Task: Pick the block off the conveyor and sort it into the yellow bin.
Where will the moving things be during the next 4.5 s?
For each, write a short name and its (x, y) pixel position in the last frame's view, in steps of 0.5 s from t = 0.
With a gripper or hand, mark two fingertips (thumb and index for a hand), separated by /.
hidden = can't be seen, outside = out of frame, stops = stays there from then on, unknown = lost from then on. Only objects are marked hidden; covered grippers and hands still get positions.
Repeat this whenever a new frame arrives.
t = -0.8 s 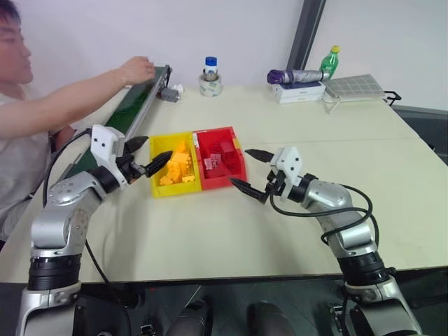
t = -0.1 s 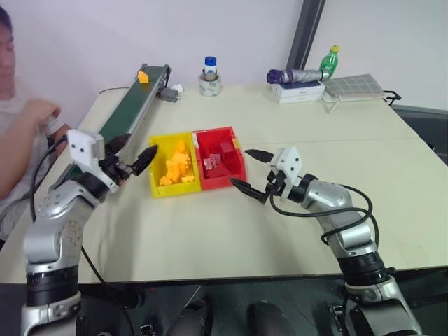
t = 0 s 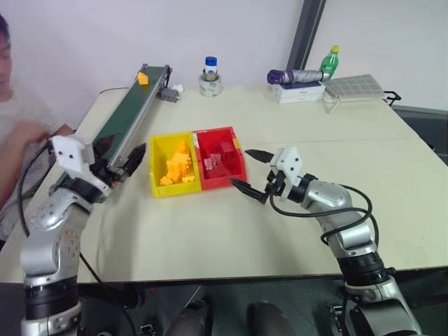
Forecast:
yellow block: (143, 79) (140, 86) (134, 94) (128, 102) (122, 111) (112, 122) (115, 129) (135, 129) (155, 130) (167, 139)
left gripper: (115, 134)/(146, 143) (68, 161)/(104, 159) (54, 169)/(92, 164) (63, 164)/(101, 161) (71, 148)/(106, 146) (83, 137)/(116, 138) (96, 139)/(125, 141) (120, 135)/(145, 137) (145, 131)/(165, 133) (163, 131)/(180, 133)
human hand: (44, 137)/(49, 133) (50, 149)/(54, 149) (52, 154)/(56, 155) (52, 153)/(56, 154) outside outside outside outside (49, 154)/(54, 155) (48, 154)/(53, 155)

